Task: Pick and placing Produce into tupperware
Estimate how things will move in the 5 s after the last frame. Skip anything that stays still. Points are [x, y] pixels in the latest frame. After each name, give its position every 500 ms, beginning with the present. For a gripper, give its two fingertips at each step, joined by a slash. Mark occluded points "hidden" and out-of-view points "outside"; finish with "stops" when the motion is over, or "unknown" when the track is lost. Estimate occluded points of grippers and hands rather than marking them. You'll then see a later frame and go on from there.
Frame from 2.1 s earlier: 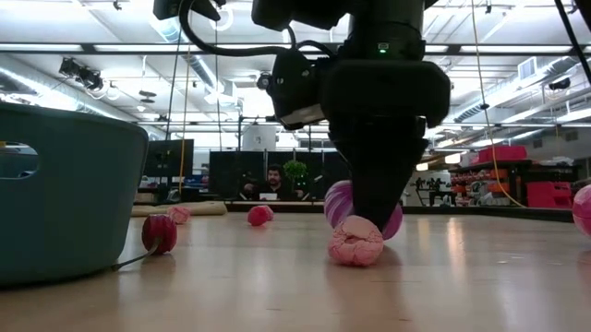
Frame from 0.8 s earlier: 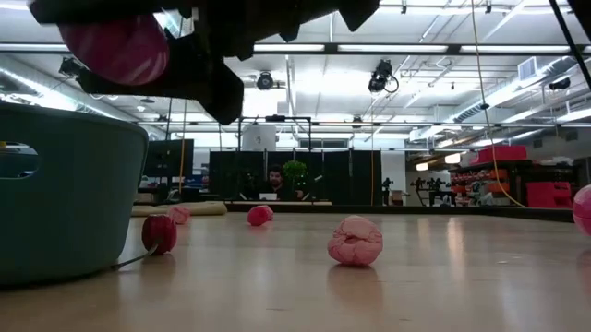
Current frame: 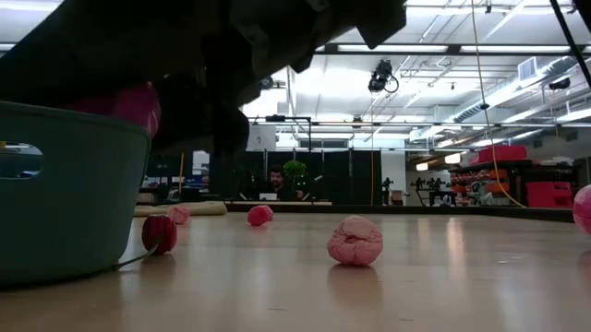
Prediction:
purple striped onion: [103, 116] [57, 153] [11, 189] stops
pink wrinkled fruit: [178, 215] [178, 215] [178, 215] [178, 215] [178, 215] [193, 215] [208, 214] [217, 214] [218, 214] [237, 182] [139, 100]
robot's left gripper: [250, 7]/outside [249, 17]/[257, 1] [198, 46]/[208, 33] [168, 147]/[184, 137] [169, 204]/[184, 197] [180, 229]/[195, 223] [206, 220]/[228, 211] [216, 220]/[237, 210] [218, 219]/[228, 215] [240, 186]/[245, 181] [145, 113]/[146, 101]
robot's right gripper: outside/[54, 149] outside/[74, 161] outside/[178, 9] outside/[340, 28] outside/[341, 17] stops

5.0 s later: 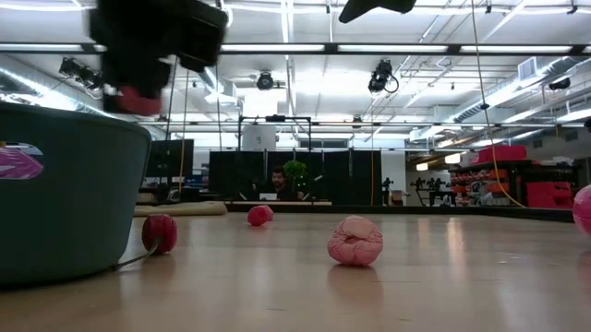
small red berry: [258, 216] [258, 216] [258, 216] [258, 216] [255, 216] [252, 216] [249, 216] [248, 216] [242, 192] [180, 122] [41, 36]
robot's left gripper: [145, 113]/[146, 101] outside [141, 127]/[151, 92] [241, 144]/[254, 128] [236, 225]/[251, 221] [252, 219]/[270, 215] [249, 221]/[269, 216] [243, 222]/[258, 220] [247, 214]/[257, 212] [171, 107]/[175, 100] [32, 52]/[34, 41]
robot's right gripper: outside/[341, 20] outside/[338, 20] outside/[335, 17] outside/[333, 17] outside/[332, 18] outside/[331, 18] outside/[331, 18] outside/[331, 18] outside/[331, 18] outside/[331, 16] outside/[364, 16]

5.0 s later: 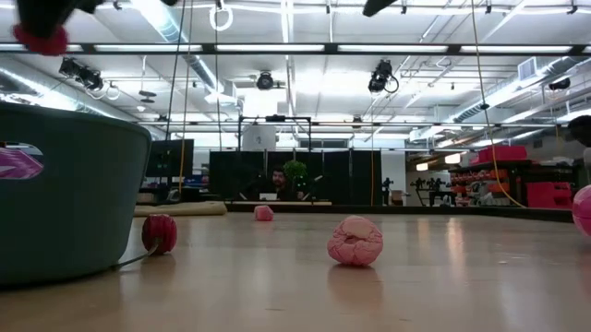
small red berry: [41, 36] [7, 141] hidden hidden hidden hidden hidden hidden hidden hidden hidden
pink dragon fruit: [589, 210] [589, 210] [589, 210] [589, 210] [589, 210] [587, 211] [541, 212] [509, 212] stops
robot's left gripper: [32, 52]/[34, 41] outside outside [9, 178]/outside [170, 63]/[174, 18] [239, 71]/[259, 41] [251, 77]/[273, 51] stops
robot's right gripper: outside/[364, 16] outside/[413, 16] outside/[421, 2] outside [588, 78]/[545, 110] outside/[575, 194] [472, 186]/[454, 197] [495, 155]/[449, 176] [486, 173]/[473, 191] [461, 174]/[481, 191] [535, 171]/[483, 188]

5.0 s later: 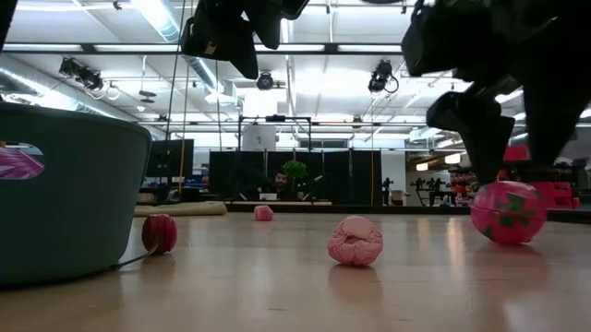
pink dragon fruit: [508, 213] [509, 212] [516, 213] [509, 213] [497, 212] [435, 176] [249, 2] [101, 87] [22, 147] [8, 163] [7, 163]
robot's left gripper: [252, 77]/[271, 50] [251, 77]/[273, 50] [251, 77]/[273, 50] [252, 77]/[273, 50] [253, 77]/[274, 50] [248, 10]/outside outside outside outside outside [223, 32]/[231, 21]
robot's right gripper: [535, 171]/[483, 188] [531, 182]/[457, 181] [560, 201]/[474, 200] [525, 224]/[453, 217] [511, 228]/[460, 224] [416, 169]/[397, 187] outside/[230, 6] outside/[56, 69] outside/[49, 143] [12, 46]/[88, 104] [286, 6]/[302, 40]

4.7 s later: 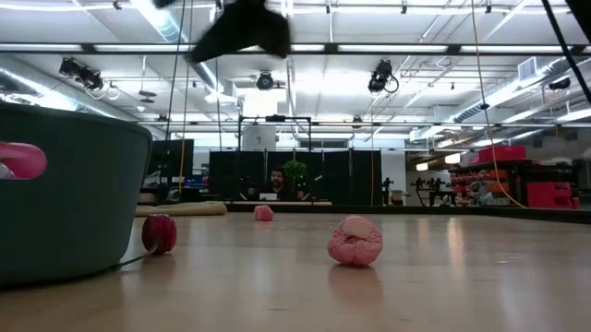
pink wrinkled fruit: [264, 213] [264, 213] [264, 213] [264, 213] [264, 213] [264, 213] [264, 213] [264, 213] [256, 202] [234, 174] [174, 109]
robot's left gripper: outside [238, 77]/[251, 69] [244, 185]/[259, 189] [260, 200]/[277, 204] [262, 200]/[279, 203] [263, 200]/[278, 204] [245, 214]/[260, 219] [259, 215]/[276, 219] [262, 216]/[271, 218] [240, 214]/[245, 214] [179, 118]/[185, 114]
robot's right gripper: [145, 5]/[182, 59] outside/[350, 22] outside outside stops

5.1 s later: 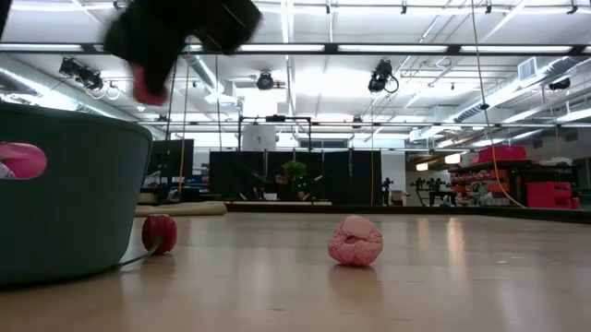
pink wrinkled fruit: [150, 85] [22, 70] hidden hidden hidden hidden hidden hidden hidden hidden hidden
pink wrinkled fruit: [356, 242] [356, 242] [356, 242] [356, 242] [356, 242] [356, 242] [356, 242] [358, 238] hidden hidden [39, 61]
robot's left gripper: [147, 102]/[153, 96] [19, 93]/[33, 89] [14, 115]/[36, 112] [23, 116]/[52, 112] [56, 122]/[79, 116] [65, 123]/[89, 118] [68, 123]/[90, 118] [61, 78]/[82, 64] outside outside outside
robot's right gripper: outside outside outside outside [383, 95]/[375, 137] [342, 169]/[341, 194] [339, 268]/[344, 266] [351, 259]/[352, 259] [266, 190]/[273, 198] outside [2, 58]/[42, 96]

